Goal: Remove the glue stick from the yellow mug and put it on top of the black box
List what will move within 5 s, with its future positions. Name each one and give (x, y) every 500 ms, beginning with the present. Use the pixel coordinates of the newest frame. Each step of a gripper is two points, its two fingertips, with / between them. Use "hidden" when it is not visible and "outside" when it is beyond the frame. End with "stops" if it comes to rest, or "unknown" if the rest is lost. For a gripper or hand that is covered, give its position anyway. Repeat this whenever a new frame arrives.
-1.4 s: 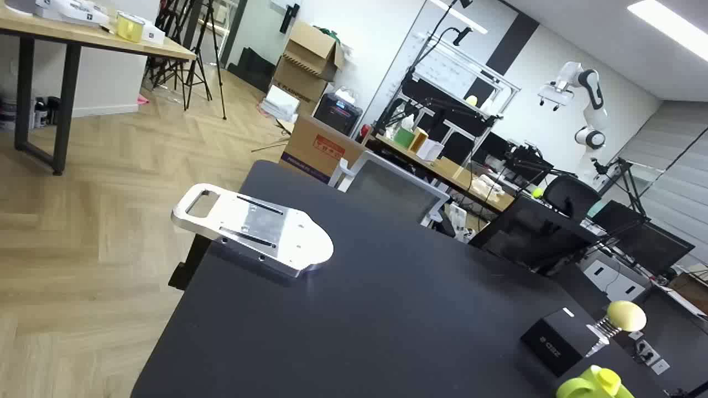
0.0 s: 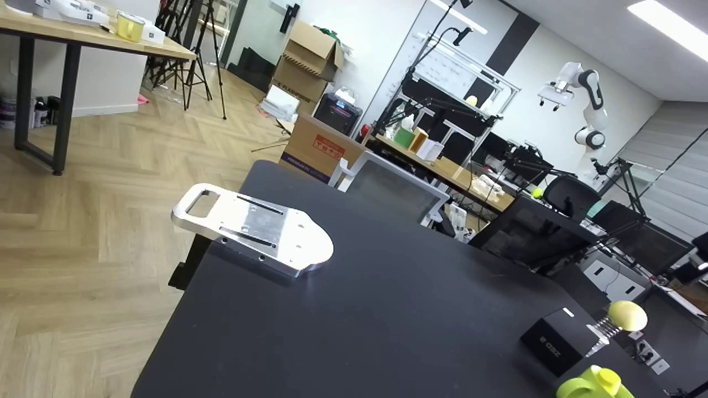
yellow and green glue stick: (596, 392) (596, 392) (596, 392) (596, 392) (597, 393) (598, 394) (598, 394) (600, 395) (607, 396) (623, 396) (659, 353)
yellow mug: (590, 394) (590, 394) (590, 394) (590, 394) (590, 394) (592, 395) (593, 395) (594, 396) (599, 396) (606, 397) (607, 397)
spring whisk with yellow egg-shaped handle: (614, 323) (619, 330) (623, 336) (612, 320) (615, 328) (615, 328) (614, 326) (614, 326) (616, 329) stops
black robot gripper: outside outside (610, 350)/(674, 369) (597, 362)/(663, 382) (605, 379)/(671, 396) (607, 384)/(670, 397) (601, 384)/(662, 397) (598, 384)/(653, 397) (608, 383)/(647, 397) (627, 383)/(655, 393) (668, 335)/(694, 348)

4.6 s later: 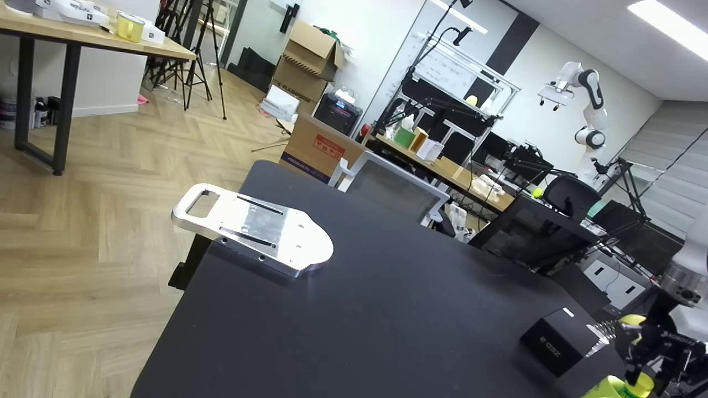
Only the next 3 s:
yellow and green glue stick: (626, 396) (663, 344) (638, 307) (636, 310) (625, 305) (602, 307) (599, 316)
black robot gripper: (631, 383)/(656, 392) (673, 325)/(699, 338) (660, 291)/(679, 306) (657, 294)/(677, 308) (638, 289)/(657, 298) (613, 289)/(630, 300) (609, 297)/(626, 308)

